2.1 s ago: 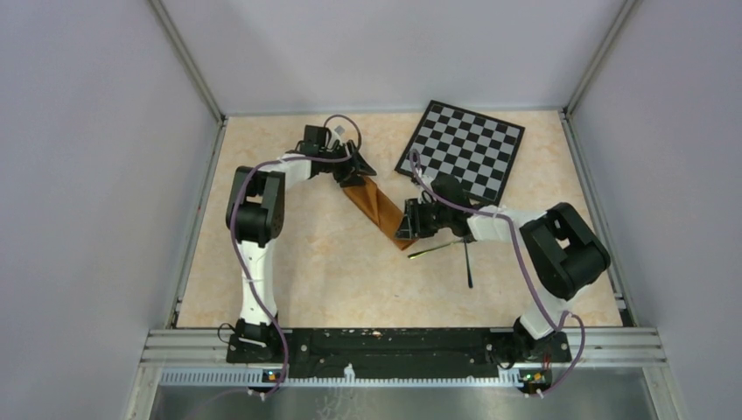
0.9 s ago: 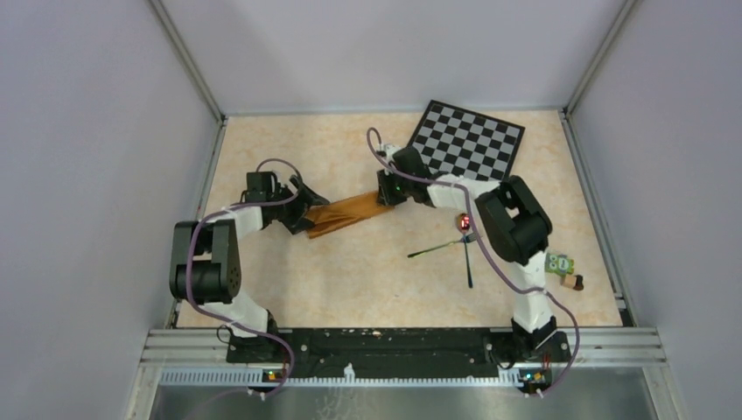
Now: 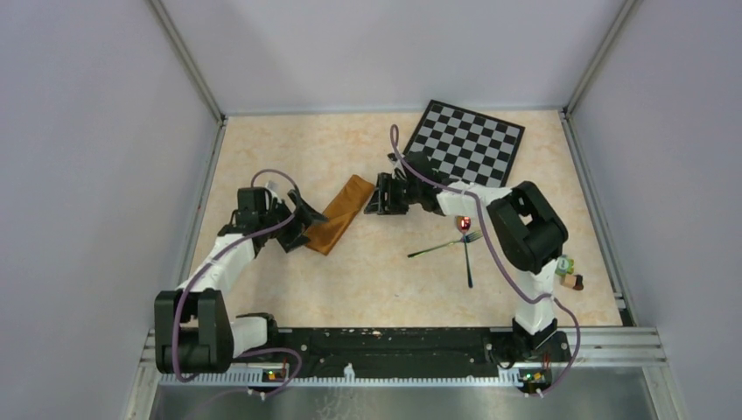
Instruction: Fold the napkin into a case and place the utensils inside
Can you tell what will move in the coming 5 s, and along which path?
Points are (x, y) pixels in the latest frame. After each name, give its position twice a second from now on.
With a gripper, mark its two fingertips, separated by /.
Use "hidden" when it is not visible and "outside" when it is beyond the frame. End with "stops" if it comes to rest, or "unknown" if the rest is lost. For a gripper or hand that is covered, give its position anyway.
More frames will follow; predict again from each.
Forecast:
brown folded napkin: (341, 215) (327, 209) (317, 205) (317, 203) (311, 177) (311, 175) (307, 175) stops
robot's left gripper: (311, 238)/(327, 220) (304, 238)/(323, 220) (306, 232)/(325, 218) (327, 239)/(344, 225) (336, 207)/(349, 188) (335, 189)/(347, 170) (316, 203)/(328, 183) (310, 211)/(322, 190) (313, 196)/(323, 176) (304, 210)/(320, 192) (314, 169)/(334, 165)
robot's right gripper: (365, 211)/(376, 212) (335, 193)/(342, 195) (311, 181)/(321, 182) (377, 181)/(387, 182) (389, 194)/(400, 194) (394, 198)/(405, 198) (394, 202)/(406, 202) (394, 203)/(405, 203) (394, 203)/(405, 203) (393, 203)/(404, 203) (414, 207)/(427, 206)

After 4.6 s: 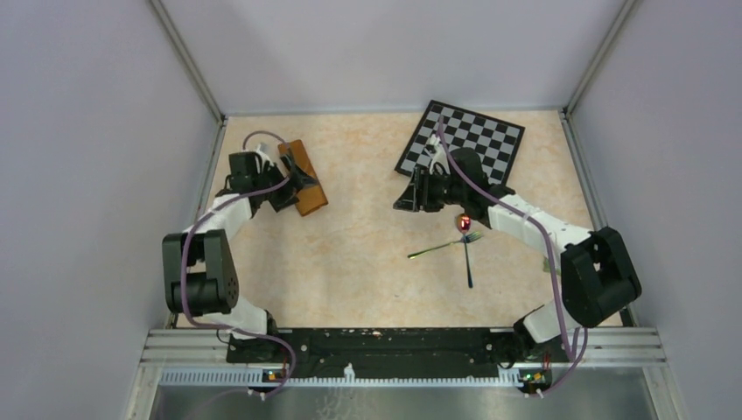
iridescent spoon: (466, 248) (466, 248) (466, 248) (465, 248) (453, 242) (423, 235) (404, 238) (374, 219) (311, 171) (280, 150) (277, 143)
robot's left gripper: (300, 198)/(317, 182) (337, 170)/(357, 172) (407, 214)/(428, 218) (394, 220)/(416, 223) (373, 225)/(397, 223) (384, 218)/(402, 211) (378, 205)/(394, 202) (368, 192)/(368, 192) (286, 133)/(286, 133) (250, 114)/(250, 114) (256, 110)/(256, 110)
robot's right gripper: (396, 204)/(407, 204) (426, 208)/(440, 206) (465, 246)/(473, 248) (464, 254)/(469, 254) (457, 243)/(458, 243) (421, 239)/(421, 238) (405, 238)/(405, 238) (388, 232)/(389, 232) (373, 234)/(378, 231) (380, 251)/(385, 249) (381, 255)/(385, 254)

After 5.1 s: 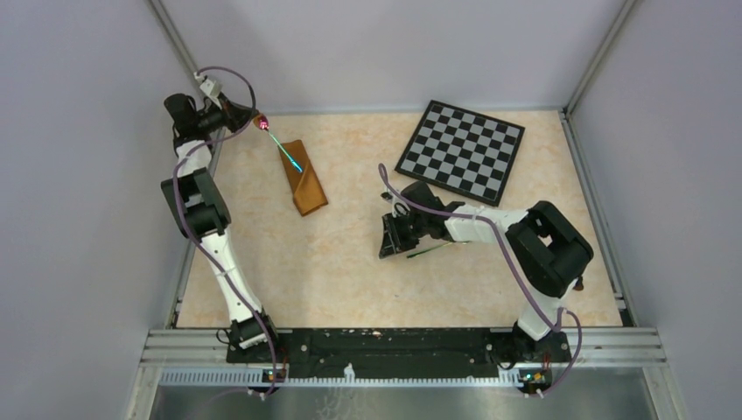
iridescent spoon: (278, 144) (281, 150) (290, 156) (299, 164) (304, 170) (306, 173) stops
robot's left gripper: (257, 111)/(257, 111) (263, 119)/(263, 119) (274, 125)/(274, 125) (289, 129)/(289, 129) (293, 137)/(293, 137) (298, 137)/(298, 137) (297, 139)/(298, 140) (272, 122)/(284, 121) (382, 177)/(400, 184) (402, 210)/(417, 221) (402, 218)/(413, 232)
robot's right gripper: (380, 255)/(384, 253) (380, 255)/(383, 254) (379, 255)/(383, 254) (379, 254)/(382, 253) (378, 254)/(382, 253) (378, 255)/(381, 253) (378, 255)/(381, 253) (383, 247)/(386, 245) (453, 225)/(467, 229) (474, 235)/(482, 241) (468, 225)/(468, 226)

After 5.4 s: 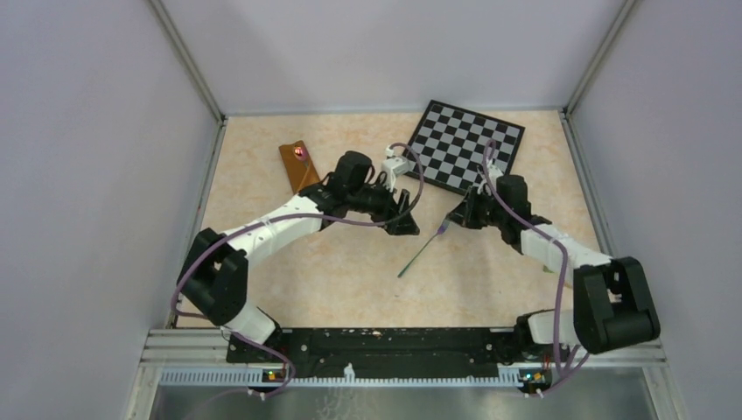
brown folded napkin: (304, 178) (304, 178) (304, 178) (304, 178) (304, 178) (305, 179) (307, 181) (308, 187) (305, 199) (306, 203) (307, 205)
iridescent spoon: (307, 176) (307, 176) (307, 176) (307, 176) (307, 176) (308, 178) (310, 180) (312, 186) (309, 197) (310, 200) (310, 203)
iridescent fork: (425, 246) (418, 248) (414, 249) (380, 219) (317, 166) (297, 152) (298, 155) (299, 166) (298, 188) (299, 198) (301, 204)
robot's left gripper: (406, 220)/(419, 231) (416, 240)/(427, 248) (420, 238)/(424, 240) (407, 221)/(407, 221) (303, 135)/(303, 135) (287, 130)/(287, 130) (292, 137)/(292, 137) (290, 149)/(290, 149) (288, 167)/(288, 167) (291, 181)/(291, 181) (290, 186)/(290, 186)
robot's right gripper: (448, 216)/(448, 216) (430, 213)/(430, 213) (429, 212)/(429, 212) (430, 210)/(438, 209) (431, 217)/(442, 217) (430, 223)/(440, 223) stops

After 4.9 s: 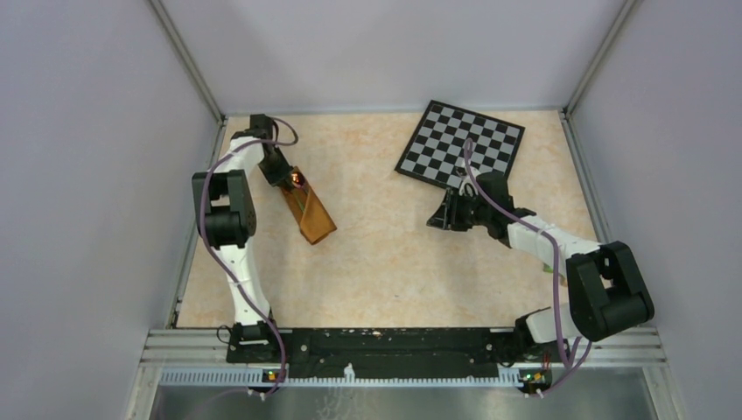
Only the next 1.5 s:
robot's left gripper: (291, 186)/(291, 186) (292, 192)/(292, 192) (295, 196)/(296, 195) (278, 177)/(298, 167)

